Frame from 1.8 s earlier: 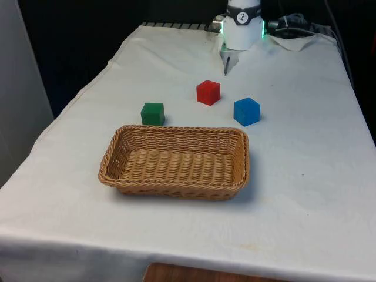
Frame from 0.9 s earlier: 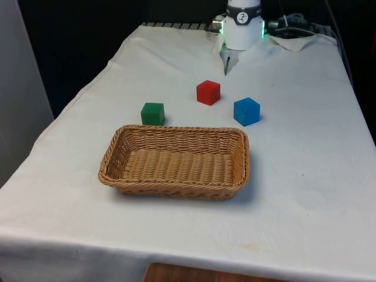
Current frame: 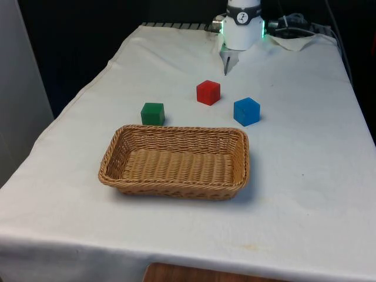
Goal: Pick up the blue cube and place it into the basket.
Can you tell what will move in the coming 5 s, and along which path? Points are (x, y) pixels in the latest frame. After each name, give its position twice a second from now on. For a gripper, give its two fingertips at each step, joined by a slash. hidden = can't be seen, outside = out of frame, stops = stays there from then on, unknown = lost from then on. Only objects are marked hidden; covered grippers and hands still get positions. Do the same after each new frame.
black robot gripper: outside outside (223, 4)/(260, 9) (226, 12)/(264, 19) (230, 24)/(269, 33) (234, 39)/(269, 48) (238, 54)/(270, 63) (239, 66)/(268, 77) (239, 74)/(267, 86) (240, 82)/(265, 95) (240, 90)/(264, 105)

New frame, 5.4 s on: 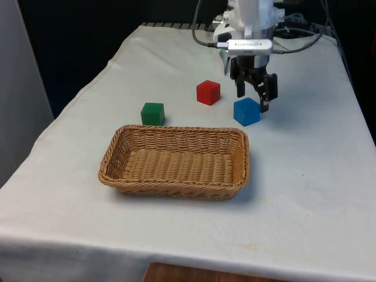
blue cube: (247, 112) (247, 112) (247, 112) (249, 114) (249, 108) (248, 89) (248, 71) (248, 50) (247, 33) (246, 29) (247, 29)
black robot gripper: (241, 96)/(264, 112) (242, 103)/(264, 117) (243, 107)/(263, 122) (246, 111)/(258, 122) (247, 104)/(259, 116) (246, 85)/(259, 97) (245, 67)/(258, 79) (244, 47)/(258, 59) (242, 32)/(259, 41) (241, 27)/(259, 36) (240, 27)/(260, 36)

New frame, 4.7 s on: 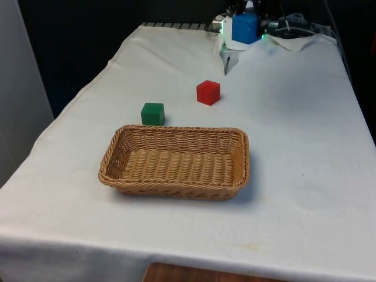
blue cube: (246, 29) (247, 29) (239, 37) (230, 48) (219, 61) (211, 77) (201, 96) (188, 116) (179, 135) (179, 146) (179, 156)
black robot gripper: (240, 27)/(259, 36) (240, 28)/(260, 36) (232, 35)/(253, 44) (222, 45)/(244, 54) (212, 58)/(234, 69) (204, 73)/(226, 85) (193, 92)/(216, 104) (180, 112)/(203, 125) (170, 131)/(193, 143) (170, 140)/(193, 153) (170, 149)/(193, 162)

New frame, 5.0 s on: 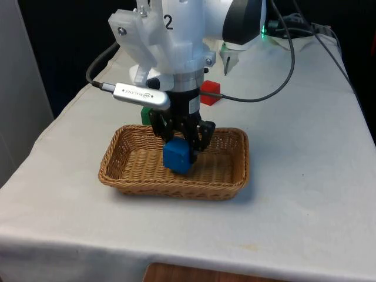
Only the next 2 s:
black robot gripper: (170, 149)/(193, 162) (162, 147)/(200, 161) (160, 134)/(200, 147) (161, 115)/(203, 127) (165, 98)/(210, 110)

